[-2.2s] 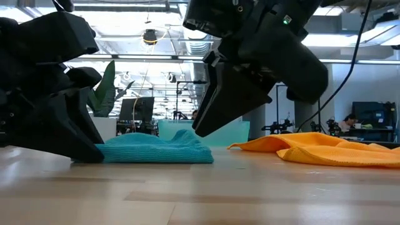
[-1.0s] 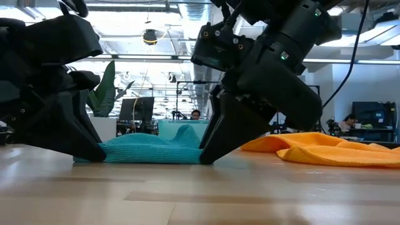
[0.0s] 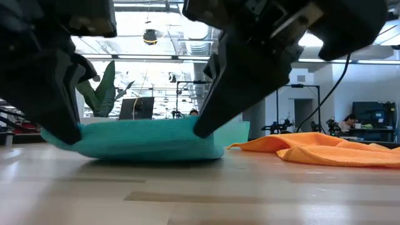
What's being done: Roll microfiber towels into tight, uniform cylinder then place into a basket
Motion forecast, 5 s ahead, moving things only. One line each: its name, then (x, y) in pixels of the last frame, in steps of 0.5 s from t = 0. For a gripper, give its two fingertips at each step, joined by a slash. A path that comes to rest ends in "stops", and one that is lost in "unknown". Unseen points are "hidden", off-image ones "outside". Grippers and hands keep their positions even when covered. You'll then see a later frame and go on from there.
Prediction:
teal microfiber towel: (138, 140) (149, 135) (176, 138) (195, 140) (201, 144) (203, 147) (205, 147) (200, 144) (200, 145) (199, 145) (195, 147)
robot's left gripper: (74, 143)/(73, 143) (83, 126)/(82, 126) (122, 137)/(123, 137) (148, 137)/(148, 138) (148, 154)/(148, 154) (145, 146)/(145, 146) (154, 151)/(154, 151) (146, 159)/(146, 159) stops
robot's right gripper: (201, 132)/(200, 132) (215, 127)/(214, 127) (209, 126)/(208, 126) (225, 136)/(225, 136) (237, 141)/(237, 141) (260, 144)/(259, 144) (253, 161)/(251, 160) (253, 152)/(243, 150) (183, 121)/(180, 117) (192, 138)/(192, 135) (214, 151)/(215, 149)

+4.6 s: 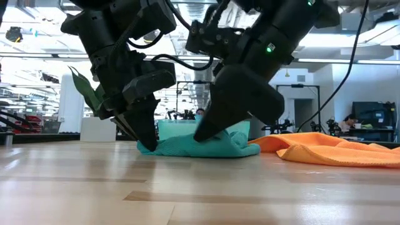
teal microfiber towel: (199, 146) (194, 147) (194, 147) (193, 147) (191, 145) (193, 146) (194, 147) (194, 148) (183, 148) (166, 149) (166, 149)
robot's left gripper: (144, 161)/(144, 161) (144, 161)/(145, 161) (145, 160)/(145, 160) (145, 157)/(149, 160) (146, 115)/(146, 117) (153, 141)/(149, 147) (163, 146)/(163, 152) (152, 166)/(152, 172) (127, 171)/(126, 175) (109, 170)/(104, 175) (112, 170)/(107, 175)
robot's right gripper: (196, 140)/(197, 137) (214, 151)/(215, 150) (214, 152)/(215, 151) (215, 153)/(215, 152) (215, 153)/(216, 152) (215, 154)/(216, 153) (216, 154)/(216, 153) (217, 158)/(218, 154) (226, 143)/(223, 139) (234, 93)/(225, 86) (216, 115)/(210, 109)

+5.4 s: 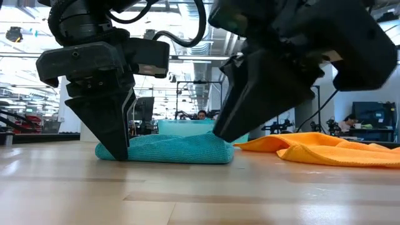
robot's left gripper: (113, 169)/(108, 174) (115, 169)/(110, 174) (115, 169)/(111, 174) (115, 169)/(111, 174) (117, 169)/(113, 173) (117, 168)/(113, 173) (117, 169)/(113, 173) (117, 169)/(113, 173) (119, 163)/(113, 167) (104, 135)/(93, 143) (127, 110)/(115, 121)
robot's right gripper: (222, 138)/(214, 133) (205, 173)/(198, 160) (212, 142)/(205, 130) (206, 159)/(203, 149) (220, 162)/(216, 153) (230, 106)/(225, 102) (226, 122)/(218, 115) (214, 168)/(206, 149) (213, 168)/(211, 160) (215, 163)/(214, 161) (217, 157)/(217, 156)

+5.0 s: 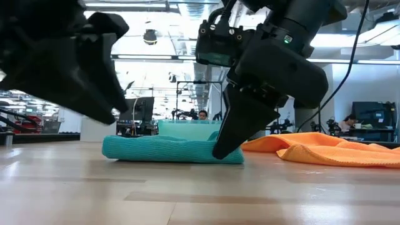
teal microfiber towel: (173, 149) (173, 150) (177, 152) (150, 142) (148, 142) (156, 145) (153, 145) (136, 142) (134, 144) (131, 149) (131, 149)
robot's left gripper: (127, 110)/(115, 121) (129, 150)/(120, 161) (122, 165)/(121, 166) (54, 154)/(54, 154) (31, 123)/(30, 122) (67, 152)/(67, 152) (82, 168)/(82, 168) (55, 170)/(55, 170) (56, 171)/(56, 171) (55, 170)/(55, 170) (58, 167)/(57, 166)
robot's right gripper: (217, 157)/(217, 156) (215, 155)/(214, 154) (219, 157)/(218, 156) (216, 134)/(214, 134) (211, 122)/(209, 123) (210, 132)/(210, 133) (222, 149)/(221, 151) (229, 152)/(219, 153) (159, 99)/(155, 98) (177, 141)/(176, 138) (184, 151)/(184, 149)

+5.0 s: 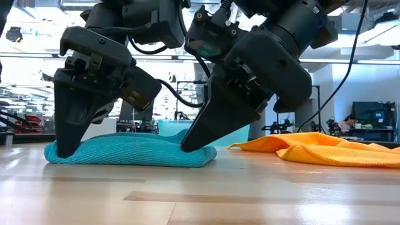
teal microfiber towel: (131, 149) (130, 149) (135, 137) (134, 134) (136, 143) (144, 149) (141, 149) (143, 146) (141, 147) (139, 149) (137, 148)
robot's left gripper: (58, 167)/(57, 166) (53, 167)/(47, 164) (75, 116)/(66, 113) (102, 80)/(85, 73) (115, 124)/(107, 124) (102, 154)/(97, 155) (97, 157)/(93, 156) (98, 157)/(95, 155) (101, 155)/(99, 154) (102, 155)/(99, 154) (98, 156)/(94, 155)
robot's right gripper: (184, 151)/(184, 149) (187, 154)/(187, 151) (189, 155)/(188, 152) (189, 155)/(188, 153) (189, 156)/(188, 153) (187, 154)/(188, 153) (192, 155)/(188, 149) (168, 80)/(162, 76) (178, 141)/(171, 125) (176, 171)/(173, 156) (176, 166)/(177, 158)

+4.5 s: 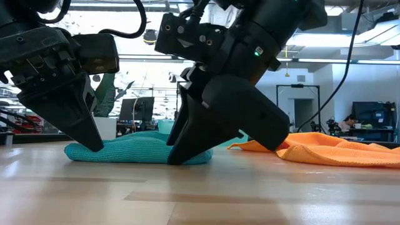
teal microfiber towel: (139, 149) (137, 148) (135, 147) (132, 147) (131, 148) (131, 148) (133, 148) (139, 148) (144, 148) (142, 146) (128, 144)
robot's left gripper: (102, 155)/(99, 154) (98, 156)/(94, 155) (95, 155)/(89, 155) (84, 142)/(74, 143) (87, 123)/(70, 129) (105, 118)/(87, 128) (103, 122)/(88, 136) (105, 148)/(94, 164) (112, 152)/(104, 166) (96, 169)/(95, 170) (34, 133)/(32, 133)
robot's right gripper: (176, 171)/(173, 156) (176, 166)/(177, 158) (176, 164)/(176, 162) (171, 158)/(172, 157) (171, 158)/(172, 157) (171, 158)/(172, 157) (172, 158)/(172, 157) (172, 158)/(172, 158) (172, 160)/(172, 159) (174, 161)/(174, 160) (141, 138)/(142, 139)

